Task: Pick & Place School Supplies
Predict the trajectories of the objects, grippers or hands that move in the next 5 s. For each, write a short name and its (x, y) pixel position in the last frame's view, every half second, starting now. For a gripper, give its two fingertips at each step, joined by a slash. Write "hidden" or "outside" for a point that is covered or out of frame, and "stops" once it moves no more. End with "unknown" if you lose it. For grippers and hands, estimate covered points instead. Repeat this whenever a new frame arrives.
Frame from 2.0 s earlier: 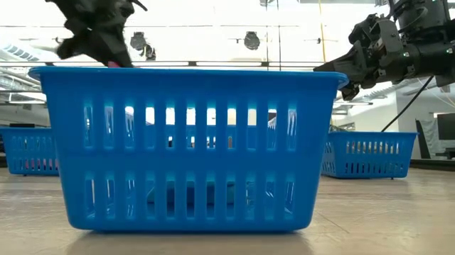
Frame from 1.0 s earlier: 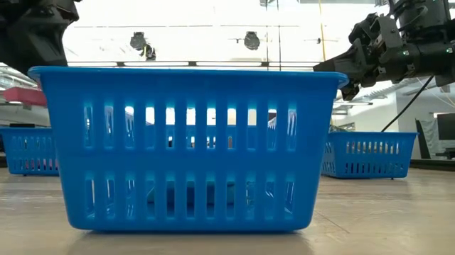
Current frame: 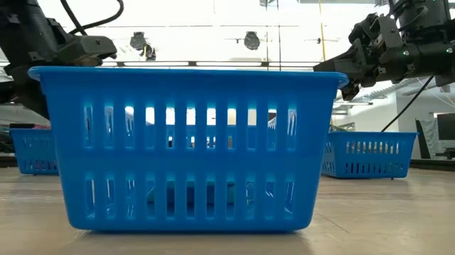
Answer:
robot's left gripper: (84, 135)/(91, 133) (82, 126)/(90, 122) (82, 123)/(91, 118) (88, 108)/(107, 93) (121, 87)/(138, 76) (119, 126)/(137, 127) (122, 153)/(138, 157) (121, 168)/(136, 171) (130, 168)/(133, 168) (141, 145)/(143, 145) (138, 106)/(140, 105)

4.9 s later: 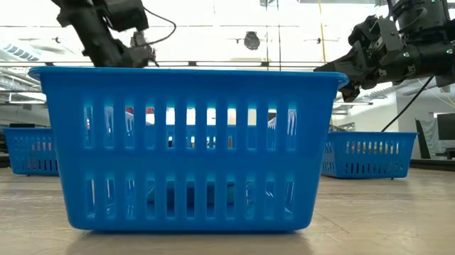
pink tape dispenser: (137, 108) hidden (70, 83) (57, 101) (56, 124) (53, 131) (49, 134) stops
robot's left gripper: (139, 112)/(141, 111) (123, 90)/(125, 88) (96, 78)/(97, 75) (81, 100)/(83, 97) (80, 124)/(83, 120) (81, 125)/(86, 120) (78, 129)/(93, 112) (97, 73)/(105, 45) outside outside (104, 19)/(89, 0)

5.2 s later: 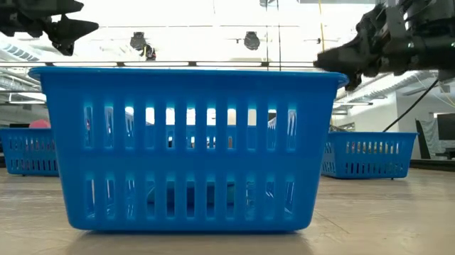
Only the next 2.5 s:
robot's left gripper: (98, 23)/(84, 5) (100, 37)/(87, 21) (102, 45)/(89, 30) (103, 57)/(90, 42) stops
robot's right gripper: (315, 61)/(313, 66) (337, 56)/(334, 61) (360, 54)/(354, 59) (363, 60)/(358, 65) (359, 71)/(354, 76) (358, 73)/(354, 78)

